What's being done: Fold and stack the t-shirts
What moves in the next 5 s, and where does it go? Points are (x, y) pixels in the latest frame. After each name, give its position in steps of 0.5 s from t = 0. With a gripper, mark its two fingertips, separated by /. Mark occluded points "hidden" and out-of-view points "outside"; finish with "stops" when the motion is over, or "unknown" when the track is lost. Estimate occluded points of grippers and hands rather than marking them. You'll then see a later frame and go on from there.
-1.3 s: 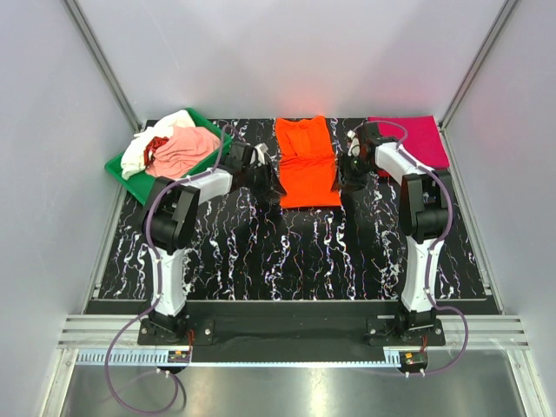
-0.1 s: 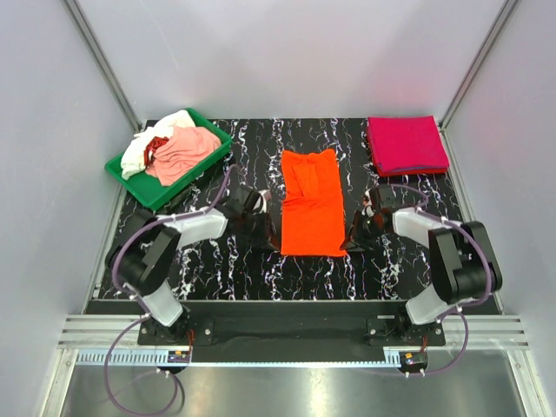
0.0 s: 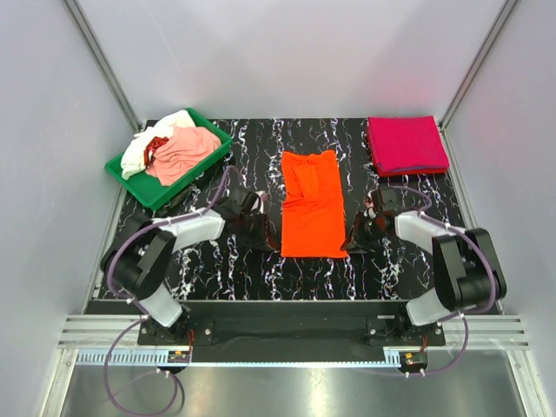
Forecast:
robot's left gripper: (270, 247)/(275, 247) (289, 207)/(294, 206) (290, 192)/(295, 191) (287, 177)/(292, 176) (283, 200)/(289, 200) (298, 254)/(303, 254) (289, 247)/(294, 248) (287, 248)/(293, 249) (287, 247)/(293, 248) (282, 238)/(294, 239) (274, 256)/(285, 256)
robot's right gripper: (342, 248)/(345, 250) (341, 213)/(344, 215) (336, 204)/(339, 205) (336, 198)/(339, 200) (330, 223)/(330, 224) (333, 252)/(333, 252) (323, 223)/(323, 223) (311, 199)/(311, 199) (316, 187)/(316, 187) (338, 209)/(344, 214) (345, 249)/(352, 256)

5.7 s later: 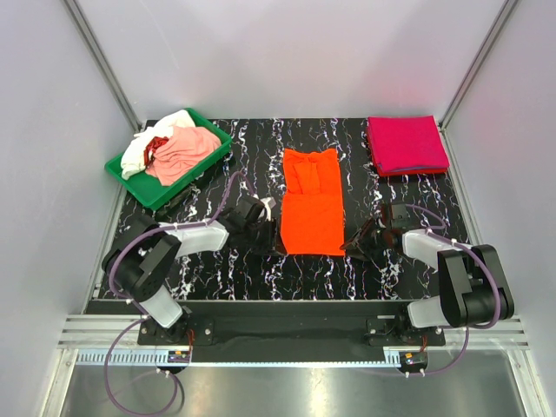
orange t-shirt: (313, 203) (313, 203) (312, 207) (312, 211) (312, 207) (313, 189) (305, 180) (297, 174) stops
robot's left gripper: (278, 253)/(286, 253) (278, 250)/(283, 250) (280, 253)/(280, 253) (282, 254)/(282, 254) (283, 220)/(283, 220) (283, 161)/(283, 161) (271, 157)/(271, 157) (263, 149)/(264, 148) (263, 143)/(266, 142) (287, 151)/(290, 151) (272, 151)/(276, 149)
robot's right gripper: (342, 248)/(346, 253) (343, 252)/(345, 253) (345, 253)/(345, 253) (352, 252)/(352, 252) (354, 219)/(354, 219) (338, 155)/(338, 155) (324, 141)/(329, 145) (331, 161)/(339, 166) (324, 175)/(332, 179) (323, 180)/(328, 182) (324, 188)/(324, 188)

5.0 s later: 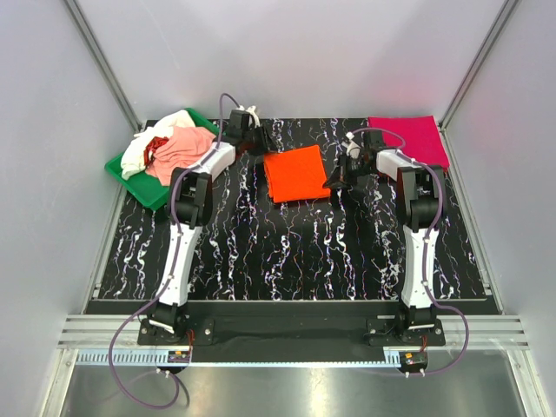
orange t-shirt: (296, 175) (300, 182) (302, 189) (303, 191) stops
robot's left gripper: (273, 151)/(277, 149) (270, 160)/(276, 158) (272, 203)/(281, 202) (277, 206)/(277, 206) (271, 207)/(278, 206) (270, 185)/(278, 185) (263, 188)/(271, 188) (263, 191)/(271, 192) (263, 192)/(271, 193) (285, 181)/(293, 181) (289, 175)/(296, 175)
robot's right gripper: (324, 187)/(324, 187) (323, 197)/(323, 197) (325, 211)/(325, 211) (325, 212)/(325, 212) (325, 207)/(329, 211) (336, 188)/(336, 188) (301, 192)/(301, 192) (302, 189)/(302, 189) (302, 211)/(302, 211) (311, 204)/(311, 204) (322, 219)/(322, 219)

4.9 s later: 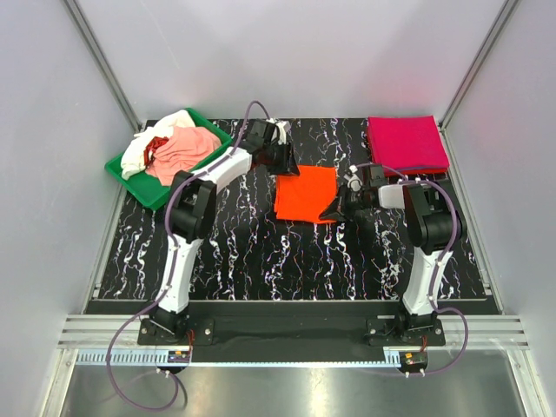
orange t-shirt: (306, 194) (307, 194) (308, 195) (309, 195) (304, 194) (298, 192) (297, 192) (297, 192) (310, 188) (356, 170) (392, 150)
robot's left gripper: (291, 174)/(298, 173) (282, 169)/(290, 169) (298, 166)/(307, 167) (285, 213)/(293, 213) (261, 202)/(268, 201) (256, 198)/(264, 197) (251, 180)/(260, 181) (247, 197)/(256, 198) (247, 201)/(256, 202) stops
robot's right gripper: (320, 217)/(320, 217) (327, 219)/(327, 219) (332, 191)/(337, 195) (336, 179)/(348, 186) (333, 176)/(344, 183) (330, 175)/(341, 182) (324, 176)/(334, 180) (329, 181)/(330, 182) (342, 174)/(342, 174) (378, 138)/(378, 138) (415, 120)/(415, 120)

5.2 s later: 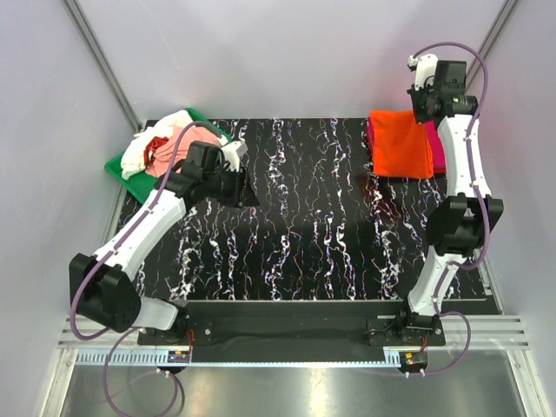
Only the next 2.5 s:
robot's left gripper: (250, 202)/(259, 203) (250, 201)/(259, 202) (252, 203)/(260, 204) (250, 202)/(259, 203) (241, 190)/(252, 191) (232, 179)/(253, 186)
robot's right gripper: (418, 113)/(418, 113) (422, 104)/(422, 104) (418, 104)/(418, 104) (410, 107)/(436, 102) (405, 106)/(430, 118) (377, 182)/(395, 195)

